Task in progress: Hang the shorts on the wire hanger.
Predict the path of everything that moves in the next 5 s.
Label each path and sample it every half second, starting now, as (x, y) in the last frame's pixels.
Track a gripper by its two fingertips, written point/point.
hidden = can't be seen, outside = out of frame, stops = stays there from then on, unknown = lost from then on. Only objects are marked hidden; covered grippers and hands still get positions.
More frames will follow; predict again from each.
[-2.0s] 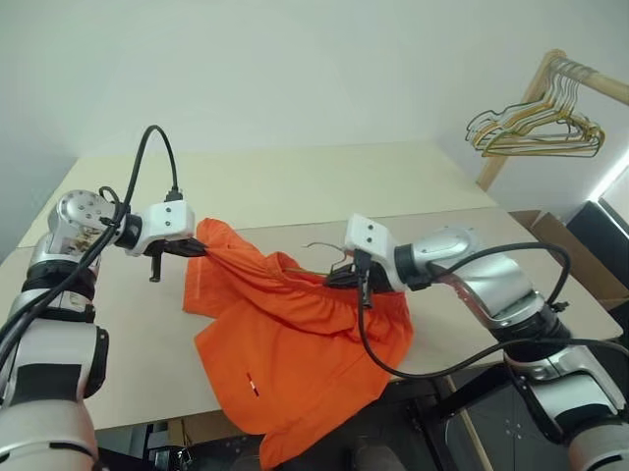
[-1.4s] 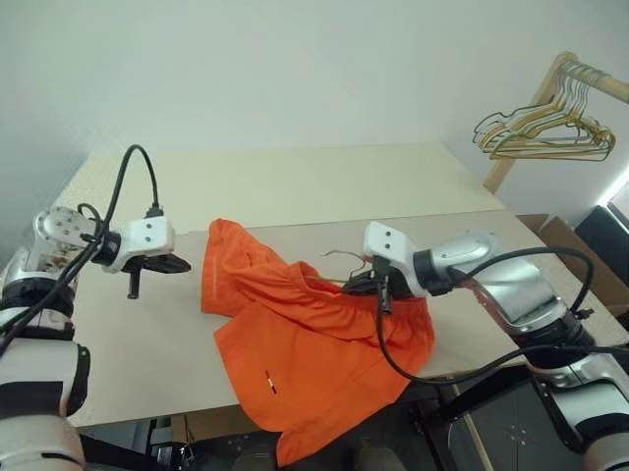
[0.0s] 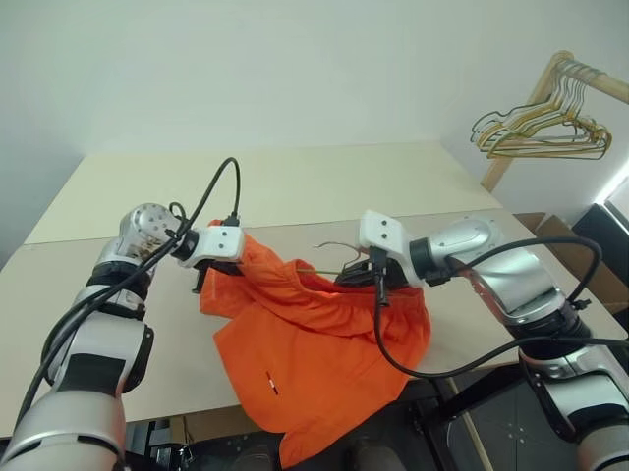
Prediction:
wire hanger: (350, 281) (354, 286) (352, 280) (347, 271) (338, 261) (332, 260) (328, 259) (323, 259) (323, 257) (327, 254) (339, 253)
left gripper: (244, 271)/(243, 275) (227, 259)/(227, 262) (226, 266)/(225, 274) (243, 259)/(240, 281) (268, 261)/(260, 297) (286, 271)/(285, 279) (281, 267)/(280, 271) (278, 271)/(277, 275) (278, 270)/(277, 274) (277, 271)/(276, 274) (280, 247)/(278, 266)
right gripper: (336, 278)/(334, 283) (347, 283)/(345, 288) (346, 278)/(344, 284) (339, 268)/(337, 273) (334, 258)/(332, 264) (328, 258)/(326, 264) (325, 257)/(324, 265) (383, 212)/(373, 249) (394, 257)/(387, 292) (375, 278)/(372, 292) (378, 296)/(375, 302)

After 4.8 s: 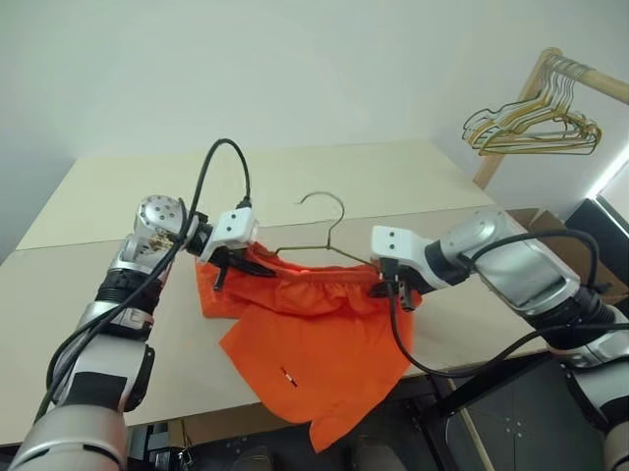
orange shorts: (314, 327) (320, 339) (331, 343) (420, 304) (512, 285) (572, 284) (579, 294) (587, 310) (597, 322) (601, 326) (602, 344)
wire hanger: (327, 252) (358, 255) (389, 255) (520, 238) hidden hidden hidden hidden hidden hidden hidden
left gripper: (277, 272)/(276, 276) (283, 211)/(281, 252) (279, 180)/(287, 230) (313, 160)/(340, 192) (329, 150)/(362, 177) (328, 147)/(362, 176) (325, 146)/(359, 177) (325, 149)/(358, 180) (324, 151)/(357, 183) (315, 150)/(348, 184) (260, 210)/(291, 246)
right gripper: (371, 287)/(369, 292) (387, 310)/(385, 316) (404, 324)/(402, 330) (494, 305)/(491, 311) (572, 275)/(570, 281) (615, 253)/(614, 259) (617, 254)/(616, 260) outside outside outside (394, 189)/(365, 227)

